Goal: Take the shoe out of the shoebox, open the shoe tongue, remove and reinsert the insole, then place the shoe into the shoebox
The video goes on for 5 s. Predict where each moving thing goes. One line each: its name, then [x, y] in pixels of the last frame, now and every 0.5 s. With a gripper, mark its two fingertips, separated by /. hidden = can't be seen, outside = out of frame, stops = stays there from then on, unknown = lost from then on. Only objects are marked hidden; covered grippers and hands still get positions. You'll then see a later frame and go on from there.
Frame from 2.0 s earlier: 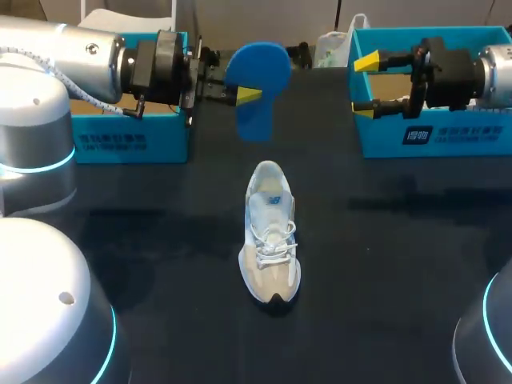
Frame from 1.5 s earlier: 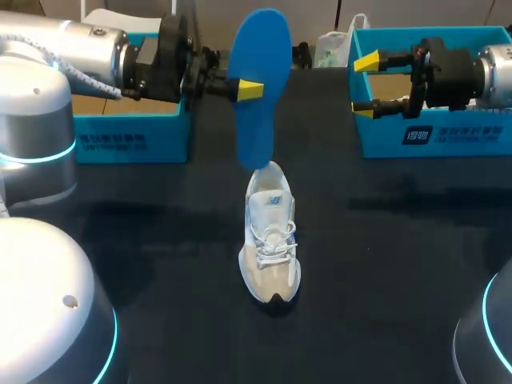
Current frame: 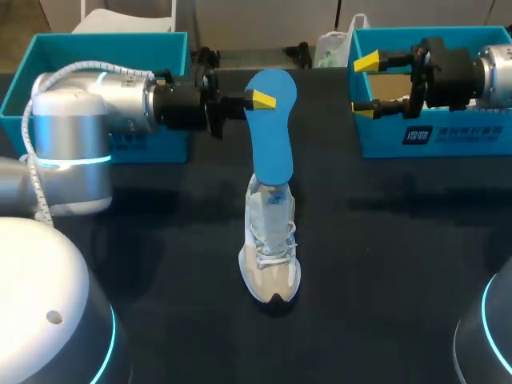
blue and black insole: [271, 124] [275, 126] [279, 128] stops
robot's right gripper: [354, 71]/[352, 106] [354, 71]/[352, 106] [350, 75]/[354, 108] [338, 65]/[353, 95] [336, 70]/[355, 96] [318, 73]/[350, 88] [290, 65]/[333, 78] [284, 65]/[333, 70] [276, 80]/[328, 82] [263, 83]/[316, 83] [251, 93]/[303, 90]

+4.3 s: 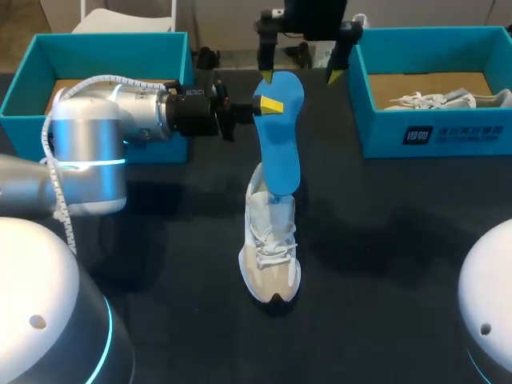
robot's right gripper: [270, 81]/[323, 81] [253, 89]/[306, 89] [248, 92]/[301, 89] [245, 88]/[298, 87] [274, 85]/[327, 86] [303, 82]/[353, 91] [325, 80]/[364, 98] [335, 85]/[360, 109] [348, 89]/[356, 116] stops

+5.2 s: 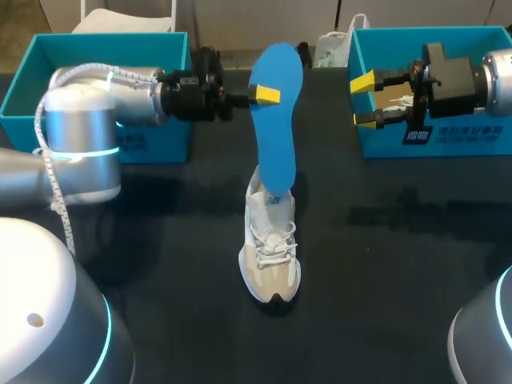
blue and black insole: [275, 116] [268, 89] [267, 77] [264, 71] [262, 74] [260, 77] [261, 83] [266, 88] [279, 92] [294, 93] [302, 92]
robot's left gripper: [279, 98]/[279, 97] [271, 82]/[271, 82] [270, 81]/[270, 82] [269, 78]/[268, 81] [265, 76]/[265, 79] [264, 79]/[264, 82] [267, 82]/[267, 85] [270, 89]/[270, 91] [282, 93]/[282, 95] [299, 95]/[299, 96] [308, 94]/[308, 96]
robot's right gripper: [351, 91]/[354, 119] [351, 91]/[354, 119] [351, 91]/[354, 119] [351, 90]/[354, 118] [350, 91]/[354, 119] [350, 90]/[354, 118] [351, 90]/[354, 118] [350, 91]/[353, 119] [322, 91]/[327, 119] [305, 98]/[308, 116] [300, 104]/[302, 114]

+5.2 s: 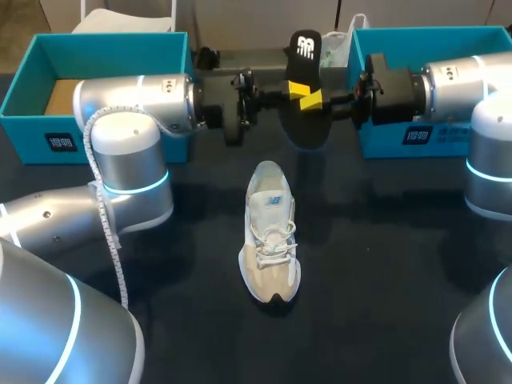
blue and black insole: [305, 93] [309, 95] [313, 97] [310, 85] [307, 73] [306, 65] [306, 64] [302, 70] [290, 82] [280, 94] [272, 105]
robot's left gripper: [309, 93]/[309, 95] [310, 93]/[310, 96] [296, 73]/[295, 102] [263, 66]/[262, 112] [241, 89]/[237, 136] [236, 97]/[229, 143] [236, 98]/[228, 143] [233, 129]/[222, 170] [238, 149]/[224, 186] [238, 170]/[223, 205] [237, 170]/[228, 205]
robot's right gripper: [300, 107]/[301, 115] [301, 110]/[301, 111] [308, 112]/[308, 113] [313, 107]/[314, 107] [307, 99]/[307, 99] [300, 94]/[300, 94] [300, 94]/[300, 93] [296, 100]/[296, 99] [283, 115]/[283, 114] [272, 129]/[272, 129] [267, 135]/[266, 135]

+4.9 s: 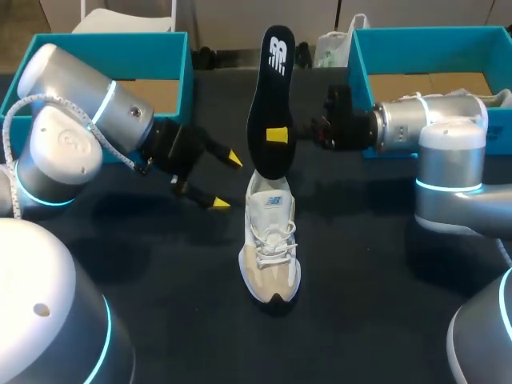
blue and black insole: [272, 105] [272, 105] [269, 116] [266, 126] [267, 135] [267, 145] [267, 154] [267, 165] [268, 171] stops
robot's left gripper: [238, 169]/[228, 205] [239, 171]/[234, 206] [241, 177]/[236, 211] stops
robot's right gripper: [266, 135]/[266, 135] [267, 136]/[267, 136] [264, 148]/[264, 148] [260, 154]/[260, 154] [262, 162]/[262, 161] [261, 171]/[261, 170] [262, 181]/[262, 181] [262, 194]/[262, 194] [262, 198]/[262, 197] [260, 192]/[260, 189] [262, 184]/[261, 182]

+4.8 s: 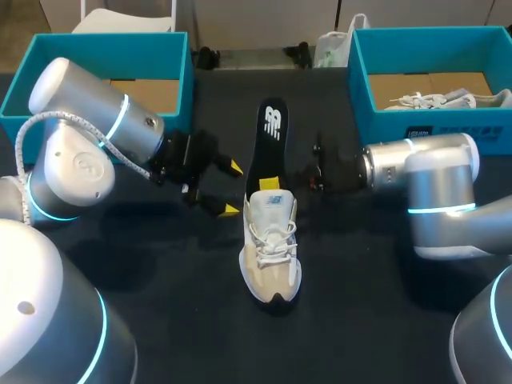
blue and black insole: [269, 169] [270, 174] [271, 185] [271, 184] [270, 190] [271, 197] [271, 203] [271, 210] [271, 216] [271, 222] [272, 229]
robot's right gripper: [260, 186]/[260, 183] [262, 190]/[262, 190] [261, 200]/[261, 200] [266, 183]/[266, 181] [265, 186]/[265, 186] [261, 206]/[261, 206] [261, 194]/[262, 194] [265, 197]/[265, 197] [261, 207]/[261, 207] [266, 189]/[266, 189] [265, 207]/[265, 208]

